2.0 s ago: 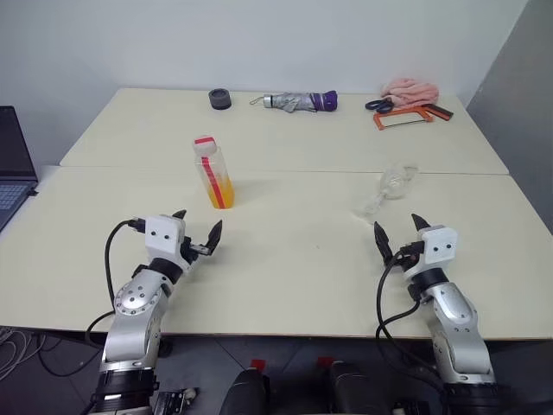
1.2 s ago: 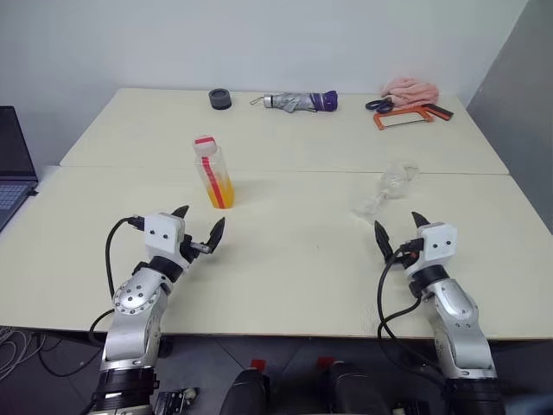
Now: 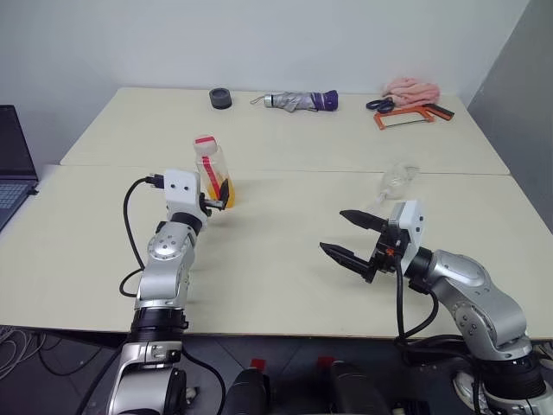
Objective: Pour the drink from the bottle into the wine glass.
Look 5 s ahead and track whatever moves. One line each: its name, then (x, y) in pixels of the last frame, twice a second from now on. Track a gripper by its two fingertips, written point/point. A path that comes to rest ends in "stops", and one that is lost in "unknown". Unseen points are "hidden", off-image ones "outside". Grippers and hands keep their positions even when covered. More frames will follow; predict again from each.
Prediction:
clear bottle with red stripe: (214, 176) (213, 175) (214, 175) (214, 175) (214, 175) (236, 185) (274, 202) (309, 214) (316, 218) stops
white bottle cap with red stripe: (205, 144) (202, 144) (205, 144) (205, 144) (205, 143) (229, 153) (269, 170) (308, 184) (316, 189) stops
left gripper: (191, 171)/(227, 178) (188, 158)/(225, 163) (196, 151)/(233, 157) (198, 150)/(230, 154) (198, 150)/(223, 152) (226, 160)/(248, 165) (272, 176)/(290, 187) (310, 189)/(323, 211) (317, 192)/(330, 218) stops
right gripper: (320, 243)/(340, 212) (303, 238)/(321, 201) (302, 235)/(320, 199) (302, 234)/(320, 199) (302, 234)/(320, 199) (306, 231)/(325, 195) (314, 225)/(335, 190) (299, 203)/(325, 170) (298, 193)/(316, 172) (295, 192)/(313, 174) (292, 192)/(316, 173)

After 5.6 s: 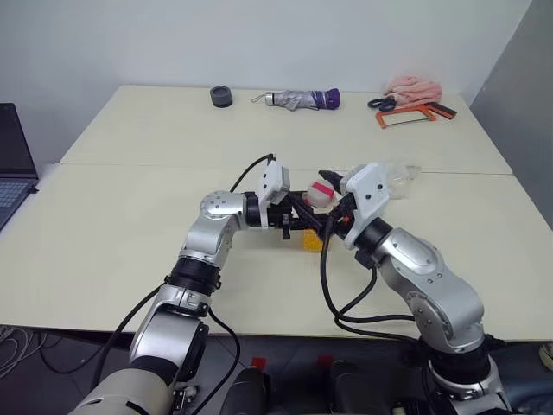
right gripper: (288, 193)/(319, 171) (302, 199)/(317, 176) (307, 205)/(321, 175) (299, 191)/(335, 164) (299, 185)/(332, 168) (307, 191)/(323, 173) (307, 206)/(323, 174) (304, 207)/(330, 169) (306, 196)/(336, 160) (315, 200)/(343, 166) (320, 202)/(346, 168)

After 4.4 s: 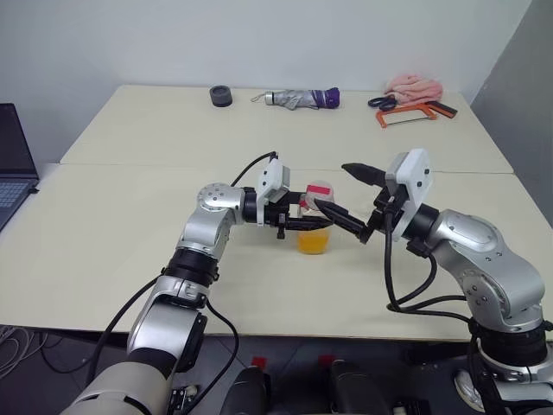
white bottle cap with red stripe: (320, 193) (320, 193) (320, 193) (320, 193) (320, 194) (321, 194) (321, 194) (321, 194) (321, 193) (331, 186) (391, 213)
right gripper: (314, 200)/(341, 166) (321, 201)/(347, 167) (319, 208)/(343, 172) (317, 215)/(339, 178) (308, 211)/(330, 176) (306, 204)/(330, 169) (305, 198)/(330, 164) (302, 198)/(326, 166) (303, 196)/(315, 177) (314, 188)/(326, 169) (374, 213)/(390, 198)

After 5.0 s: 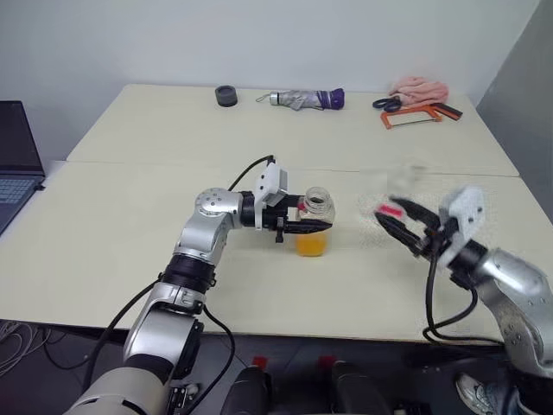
clear bottle with red stripe: (314, 222) (298, 204) (217, 163) (190, 163) (188, 164) (188, 164) (194, 163) (190, 164) stops
white bottle cap with red stripe: (391, 213) (414, 267) (416, 268) hidden hidden hidden (420, 267) (418, 267) stops
clear wine glass: (395, 189) (387, 189) (390, 189) (392, 189) (391, 189) (391, 189) (395, 189) (389, 185) (384, 181) (380, 174) (386, 170)
left gripper: (321, 199)/(333, 225) (300, 182)/(315, 202) (204, 144)/(230, 149) (179, 144)/(206, 148) (177, 166)/(215, 172) (164, 186)/(203, 189) (207, 201)/(239, 215) (234, 211)/(258, 233) (261, 220)/(276, 251) (278, 227)/(287, 262) (279, 227)/(289, 263)
right gripper: (374, 213)/(390, 198) (398, 260)/(429, 246) (307, 219)/(329, 187) (264, 213)/(286, 181) (266, 222)/(289, 192) (289, 235)/(312, 205) (351, 188)/(380, 179) (357, 188)/(378, 180) (363, 188)/(376, 182) (367, 186)/(374, 181) (373, 186)/(379, 183)

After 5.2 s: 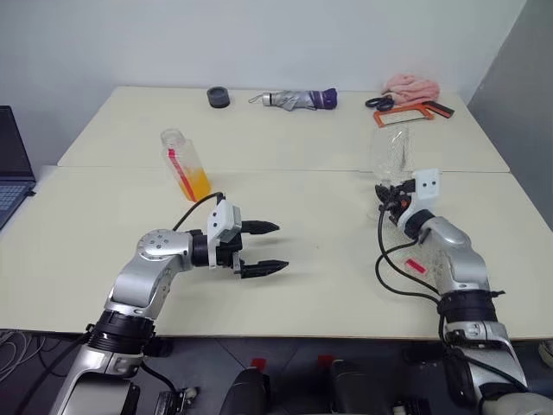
clear wine glass: (389, 169) (365, 171) (326, 172) (292, 175) (293, 174) (293, 175) (293, 176) (296, 176) stops
left gripper: (280, 227)/(289, 263) (262, 223)/(276, 255) (238, 216)/(256, 244) (214, 198)/(237, 227) (209, 180)/(234, 211) (209, 169)/(235, 201) (203, 174)/(231, 201) (174, 196)/(209, 208) (159, 184)/(194, 192) (164, 171)/(199, 179) (170, 162)/(198, 168)
right gripper: (375, 186)/(381, 183) (347, 189)/(353, 187) (309, 190)/(315, 187) (281, 199)/(293, 192) (278, 209)/(298, 194) (282, 220)/(304, 200) (294, 237)/(314, 212) (297, 259)/(313, 222) (287, 254)/(304, 216) (283, 249)/(301, 211) (281, 246)/(300, 209)

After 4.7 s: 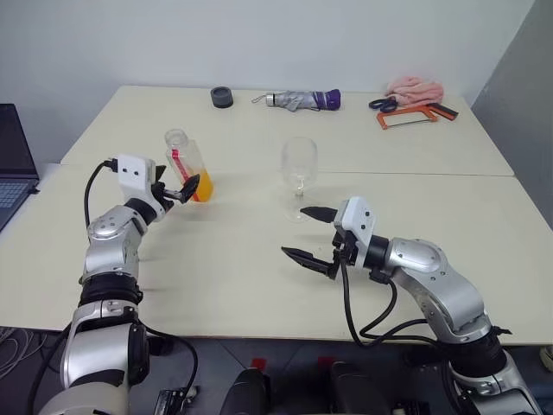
clear bottle with red stripe: (190, 167) (188, 166) (219, 144) (249, 123) (255, 112) (253, 104) (254, 95) (254, 90) (255, 84) stops
left gripper: (166, 166)/(200, 174) (172, 159)/(196, 164) (208, 134)/(228, 147) (243, 109)/(259, 130) (259, 97)/(268, 120) (257, 89)/(264, 113) (260, 83)/(264, 108) (260, 79)/(263, 105) stops
right gripper: (281, 247)/(300, 210) (281, 245)/(300, 207) (289, 226)/(312, 193) (297, 208)/(325, 179) (306, 188)/(340, 164) (306, 185)/(340, 160) (304, 187)/(338, 162) (302, 190)/(337, 166) (300, 193)/(335, 170) stops

